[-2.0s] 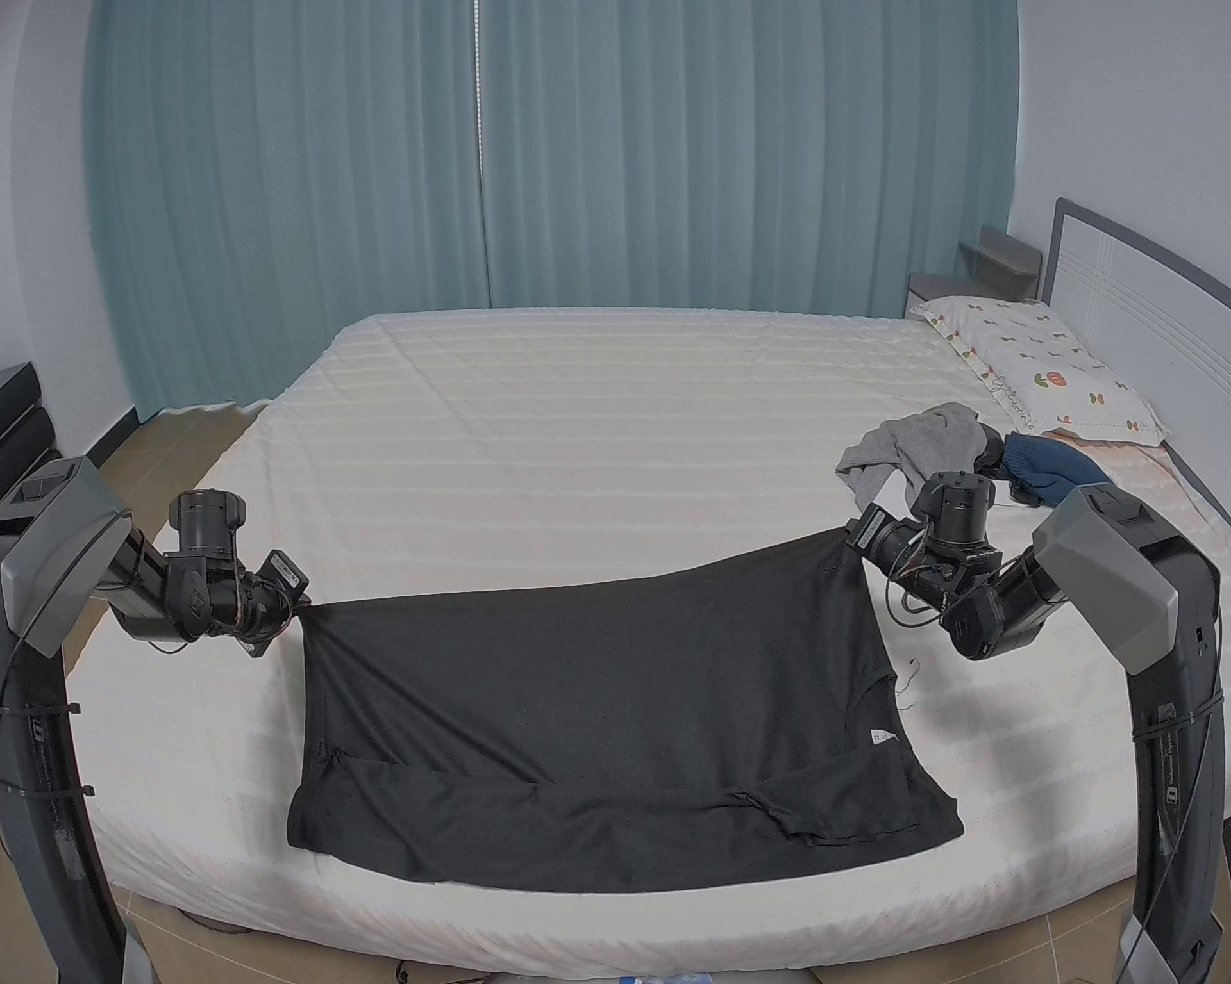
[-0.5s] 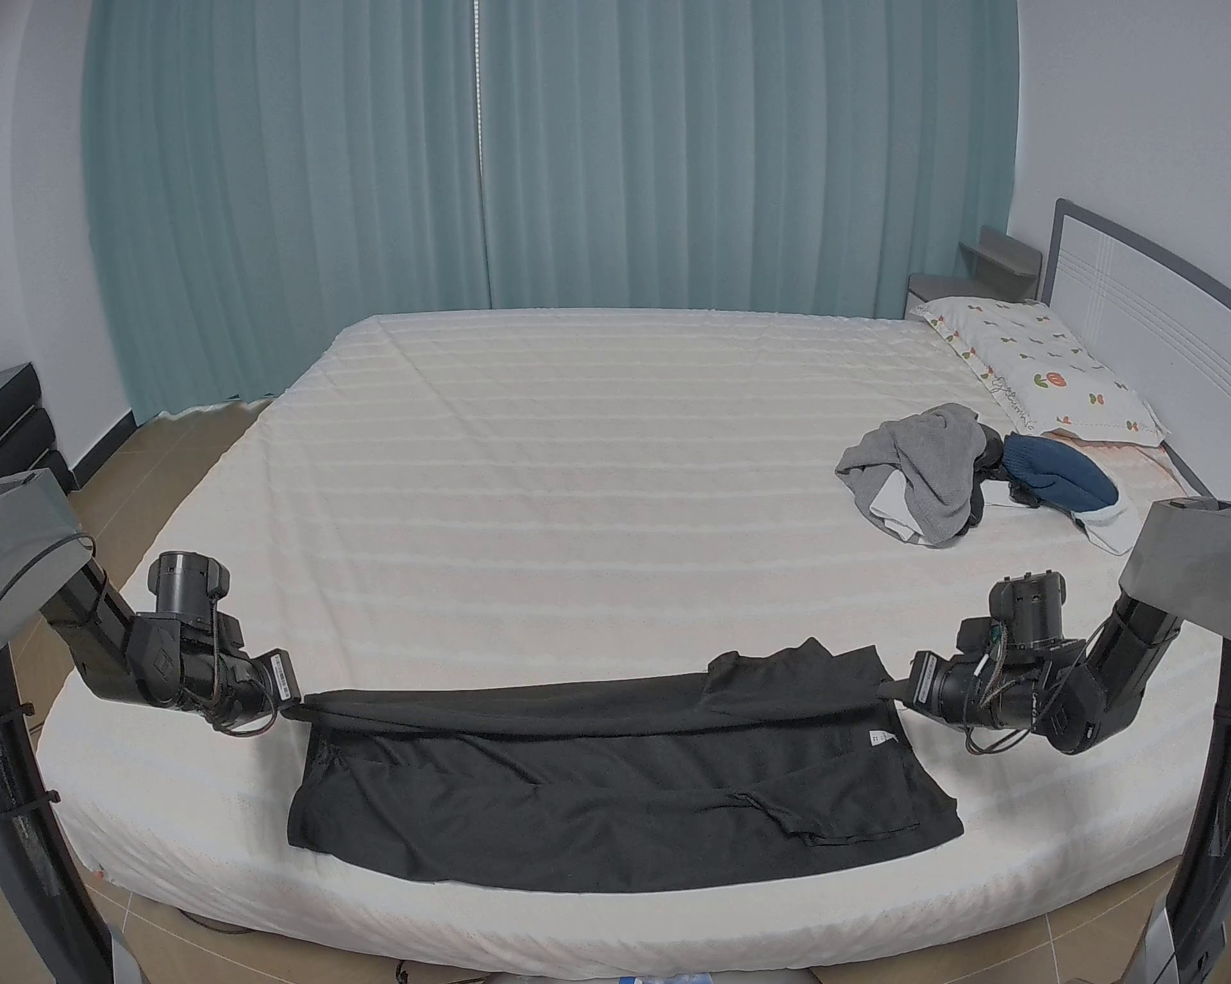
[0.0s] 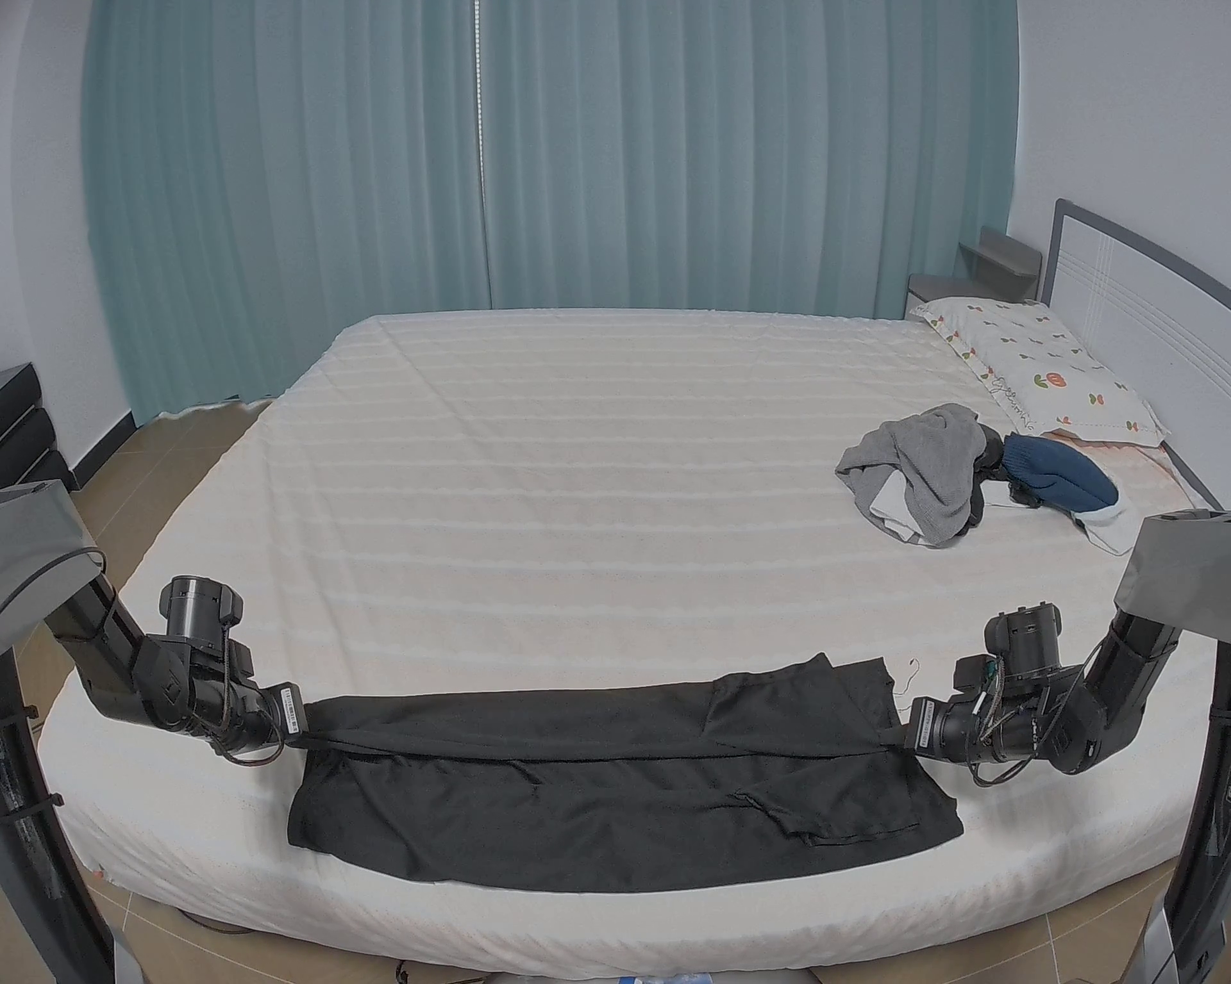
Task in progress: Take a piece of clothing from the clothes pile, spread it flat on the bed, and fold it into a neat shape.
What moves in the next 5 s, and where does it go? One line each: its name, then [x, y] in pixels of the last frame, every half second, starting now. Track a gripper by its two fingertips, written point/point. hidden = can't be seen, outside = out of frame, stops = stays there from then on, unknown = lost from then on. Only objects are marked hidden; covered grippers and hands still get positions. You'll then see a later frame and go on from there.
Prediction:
black T-shirt: [623, 780] [623, 780] [623, 780] [623, 780] [622, 780] [618, 777] [620, 776] [620, 766] [621, 755] [621, 744] [621, 744]
robot's left gripper: [298, 734]/[304, 732] [262, 725]/[331, 701] [293, 705]/[349, 658] [304, 717]/[355, 670] [318, 691]/[321, 688] [304, 668]/[307, 665] [283, 698]/[332, 643] [272, 688]/[319, 629] [289, 755]/[341, 707] [307, 746]/[363, 711] [324, 754]/[327, 752]
robot's right gripper: [884, 726]/[893, 728] [863, 665]/[915, 704] [866, 662]/[912, 713] [861, 668]/[906, 719] [864, 666]/[909, 717] [868, 663]/[912, 714] [874, 654]/[916, 708] [880, 653]/[921, 708] [878, 657]/[920, 711] stops

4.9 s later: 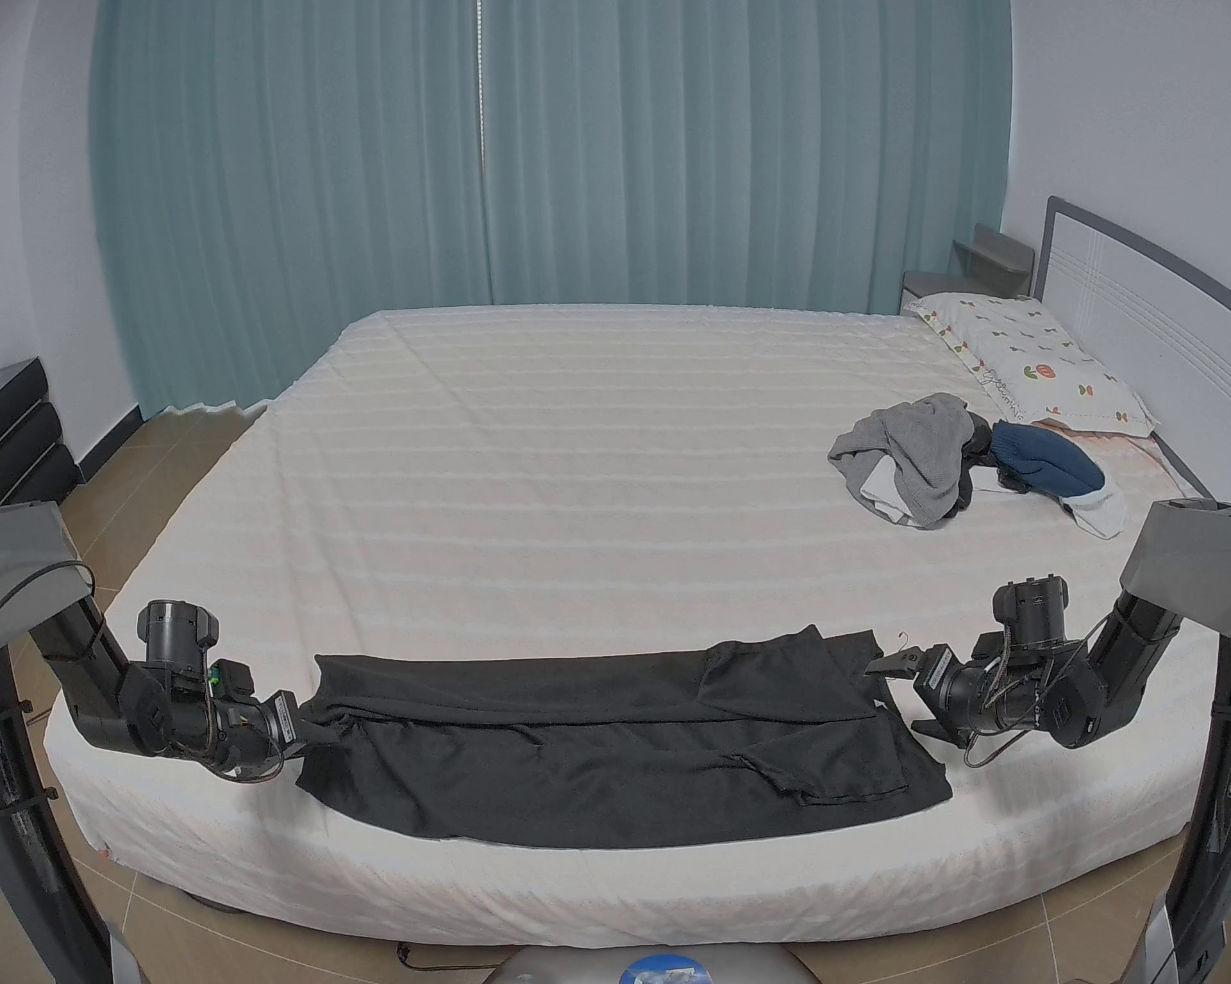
robot's left gripper: [326, 749]/[333, 744] [299, 772]/[302, 770] [291, 787]/[296, 785] [268, 767]/[321, 724] [302, 746]/[354, 699] [320, 732]/[325, 728] [303, 713]/[306, 710] stops
robot's right gripper: [872, 661]/[915, 715] [876, 659]/[918, 713] [876, 660]/[918, 714] [875, 660]/[918, 714] [873, 660]/[916, 714] [884, 657]/[928, 710] [886, 673]/[934, 719] [882, 681]/[930, 726] [862, 669]/[910, 711] [848, 690]/[896, 727] [883, 715]/[886, 717]

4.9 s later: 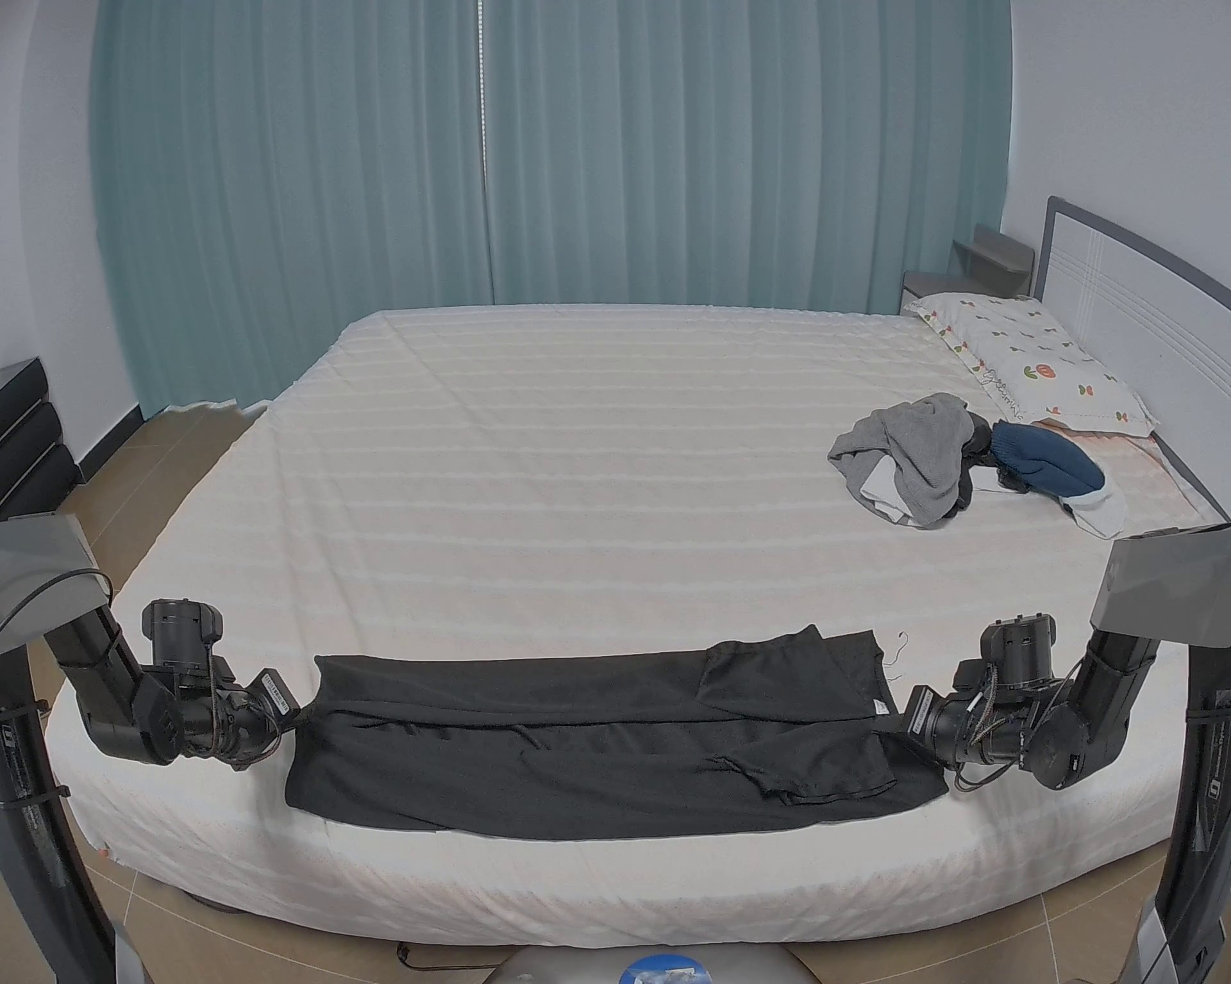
robot's left gripper: [301, 721]/[303, 718] [300, 717]/[302, 714] [288, 698]/[291, 695] [287, 697]/[290, 694] [296, 704]/[299, 701] [310, 714]/[313, 712] [301, 731]/[334, 701] [287, 727]/[336, 675] [299, 693]/[346, 641] [324, 670]/[327, 667] [318, 645]/[320, 642]
robot's right gripper: [880, 717]/[883, 719] [900, 697]/[903, 699] [912, 679]/[914, 681] [926, 667]/[928, 669] [917, 673]/[919, 675] [900, 691]/[903, 693] [887, 690]/[906, 706] [896, 649]/[938, 694] [894, 646]/[935, 691] [893, 649]/[935, 694] [887, 641]/[927, 689]

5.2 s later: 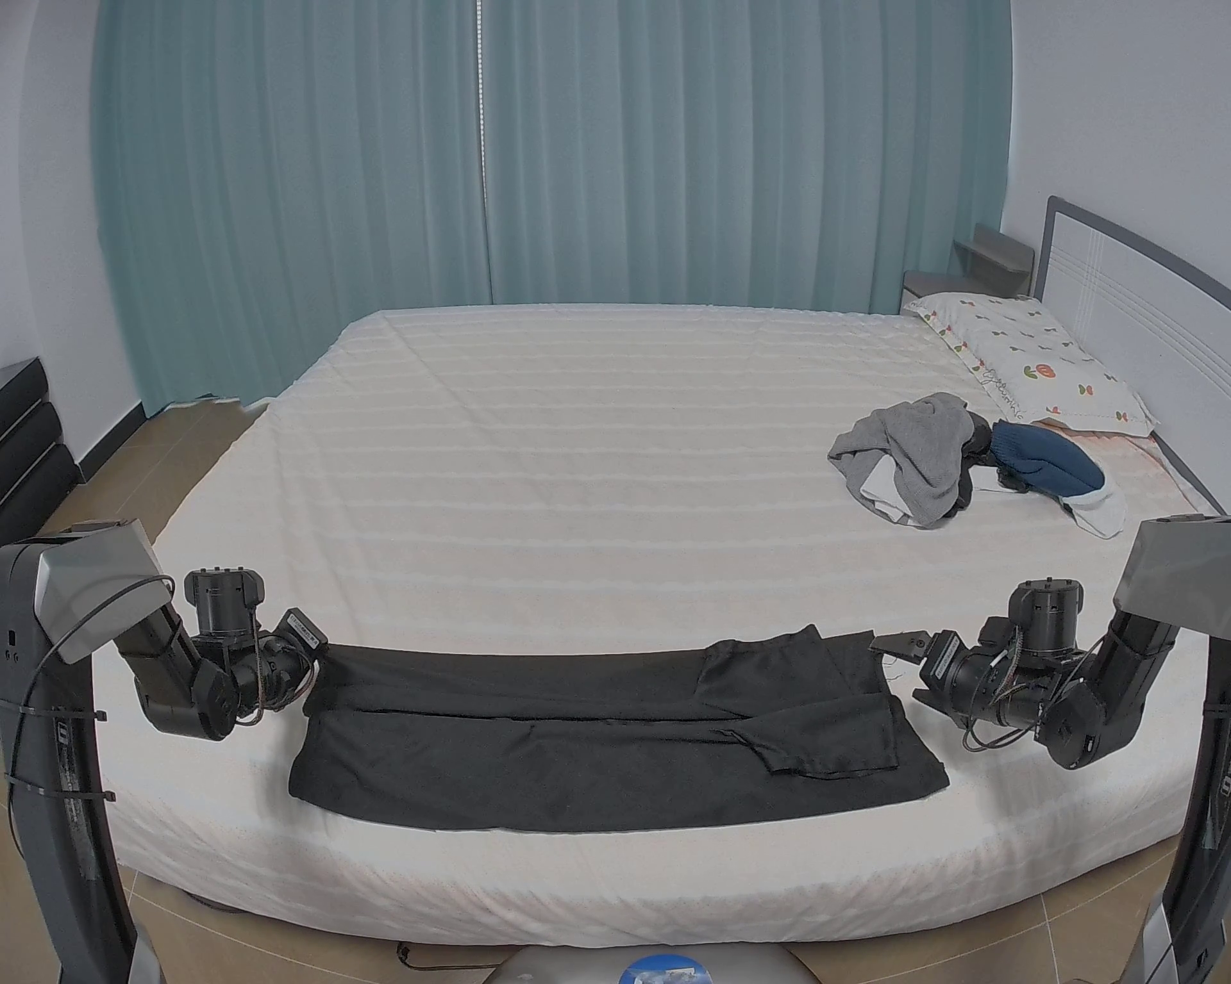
robot's left gripper: [320, 651]/[324, 645] [304, 688]/[344, 630] [288, 696]/[332, 640] [283, 763]/[341, 725] [302, 778]/[325, 767] [298, 787]/[304, 785] [263, 744]/[325, 710] [303, 698]/[364, 666] [318, 714]/[379, 689] [301, 716]/[362, 694] [310, 719]/[370, 696]
robot's right gripper: [875, 634]/[914, 682] [838, 616]/[877, 663] [846, 632]/[886, 679] [847, 648]/[887, 694] [842, 656]/[884, 700] stops

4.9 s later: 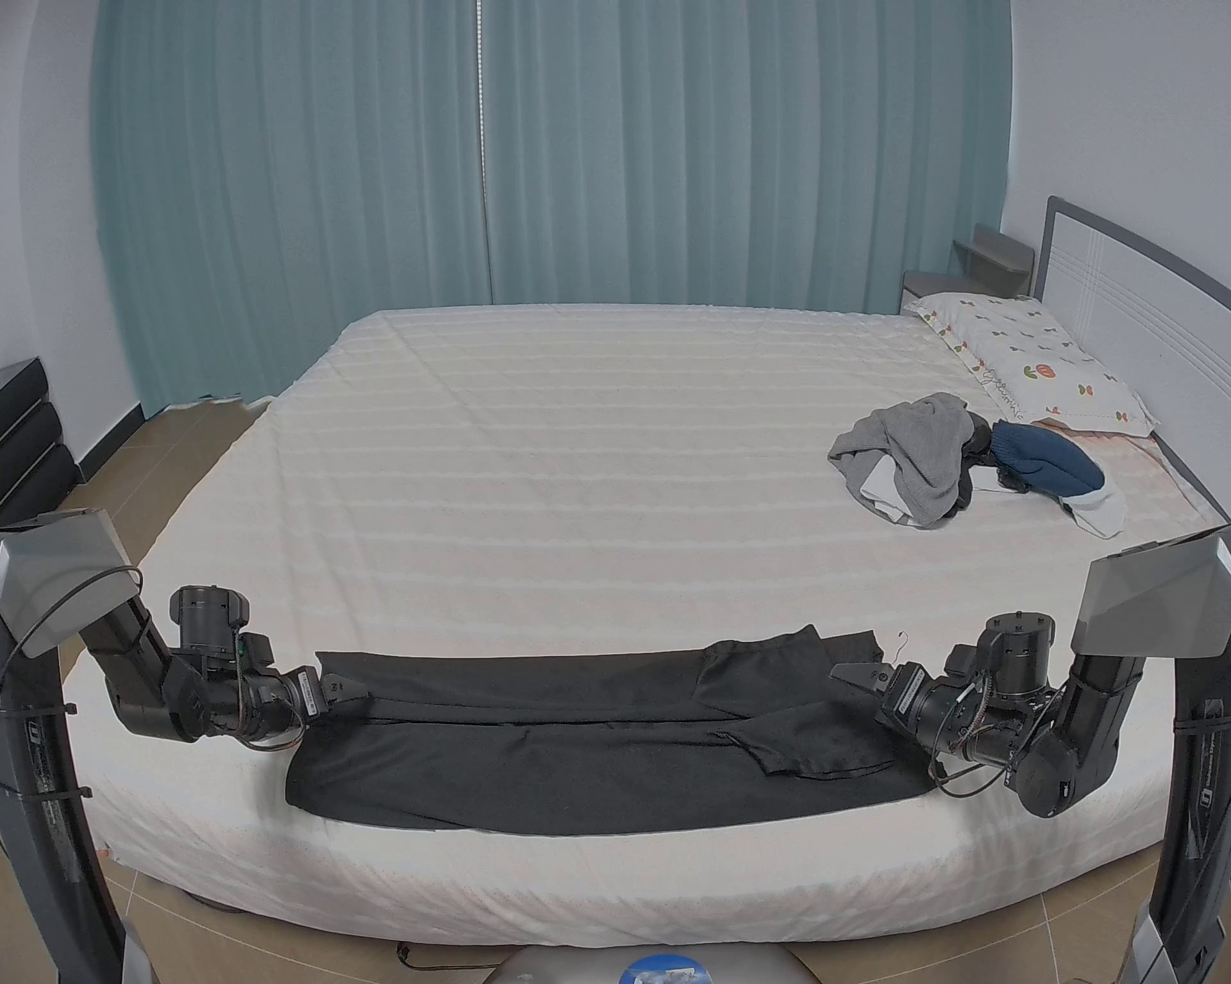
black T-shirt: [615, 738] [615, 738] [617, 736] [617, 734] [617, 728] [615, 707] [599, 706] [577, 704] [533, 703] [515, 713] [510, 717]
robot's left gripper: [307, 717]/[367, 694] [346, 734]/[354, 732] [341, 703]/[345, 701] [342, 683]/[347, 681] [345, 677]/[349, 675] [351, 662]/[355, 659] [370, 636]/[374, 632] [421, 612]/[426, 609] [511, 625]/[517, 622] [574, 644]/[580, 641] [553, 668]/[638, 621]
robot's right gripper: [838, 662]/[880, 706] [838, 663]/[880, 706] [839, 661]/[881, 705] [853, 645]/[893, 690] [861, 636]/[899, 683] stops

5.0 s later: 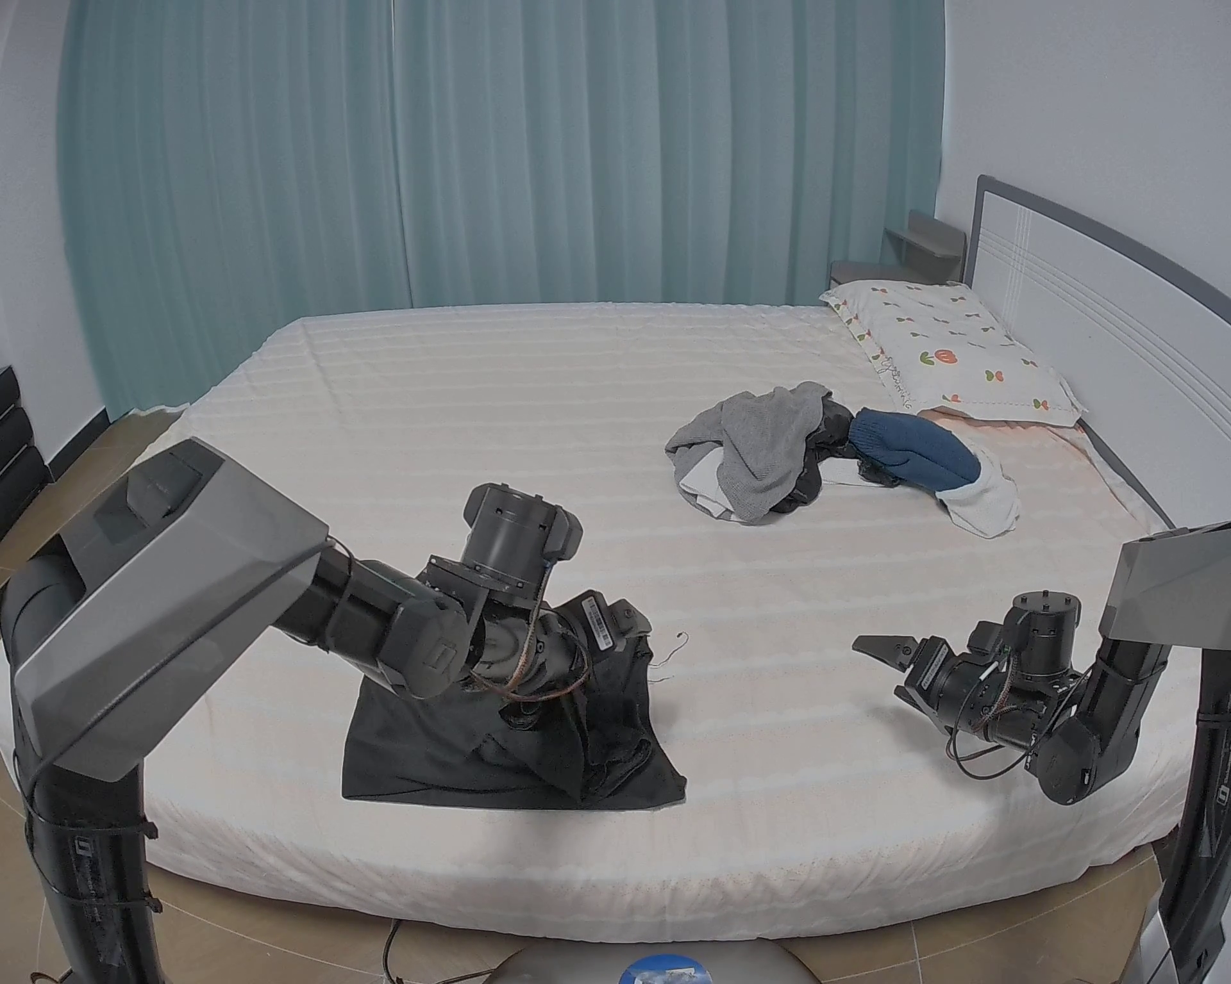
black T-shirt: [510, 717] [510, 721] [510, 721] [548, 723] [619, 725] [700, 727] [727, 732] stops
robot's left gripper: [553, 668]/[638, 621] [538, 617]/[611, 546] [488, 663]/[554, 591] [402, 678]/[443, 600] [385, 693]/[421, 617] [387, 698]/[424, 623] [390, 702]/[430, 630] stops
robot's right gripper: [860, 634]/[899, 681] [858, 638]/[897, 685] [854, 643]/[894, 689] [840, 649]/[881, 694] [779, 649]/[828, 691] [669, 628]/[730, 669] [677, 673]/[741, 710] [762, 611]/[817, 654] [809, 590]/[861, 634] [767, 622]/[826, 662] [756, 654]/[818, 688]

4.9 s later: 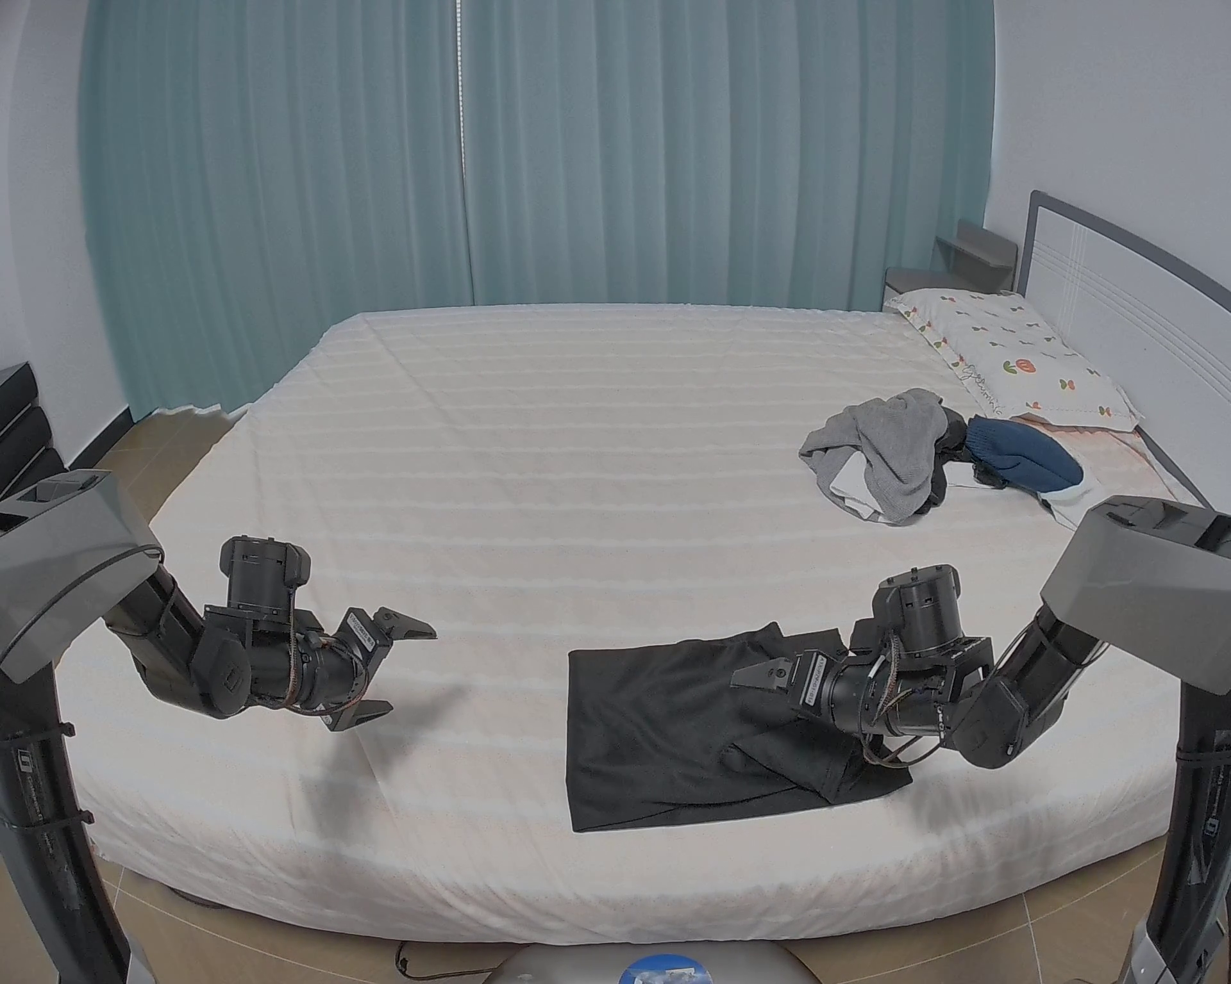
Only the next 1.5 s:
robot's right gripper: [744, 665]/[807, 699] [801, 609]/[858, 649] [819, 602]/[873, 642] [847, 622]/[850, 624]

